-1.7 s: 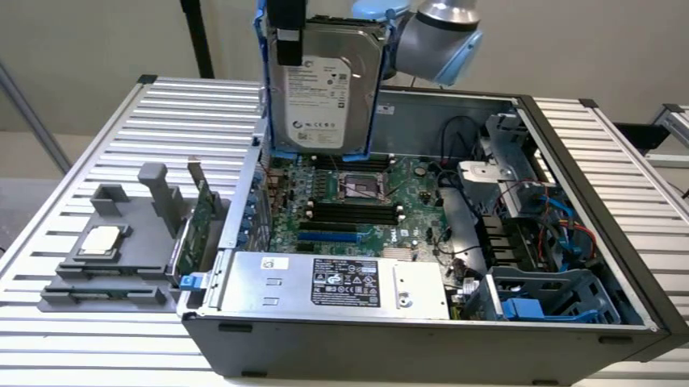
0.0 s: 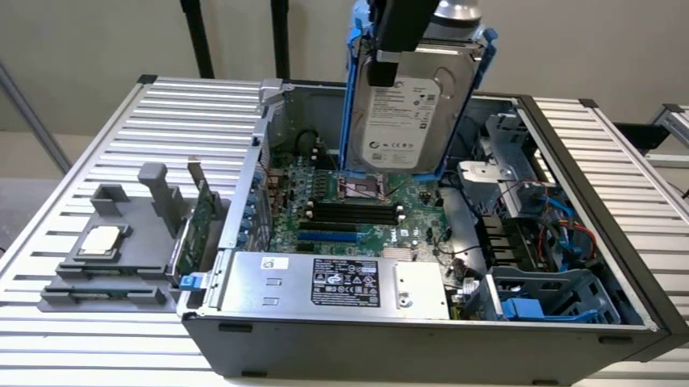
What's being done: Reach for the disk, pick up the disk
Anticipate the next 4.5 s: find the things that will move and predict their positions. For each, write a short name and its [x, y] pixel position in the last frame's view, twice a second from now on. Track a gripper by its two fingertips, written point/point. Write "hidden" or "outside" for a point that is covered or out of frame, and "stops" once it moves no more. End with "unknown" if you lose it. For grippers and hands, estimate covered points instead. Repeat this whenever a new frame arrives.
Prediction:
hard drive in blue caddy: [410, 105] [436, 113] [460, 121] [484, 128] [512, 137] [537, 147] [559, 158] [581, 169] [601, 181] [621, 193]
black robot gripper: [381, 84]/[380, 72] [407, 92]/[405, 80] [433, 100]/[429, 88] [459, 109]/[454, 96] [486, 118]/[480, 105] [514, 128]/[507, 114] [539, 139]/[531, 125] [565, 151]/[556, 136] [592, 163]/[582, 147] [618, 176]/[608, 159]

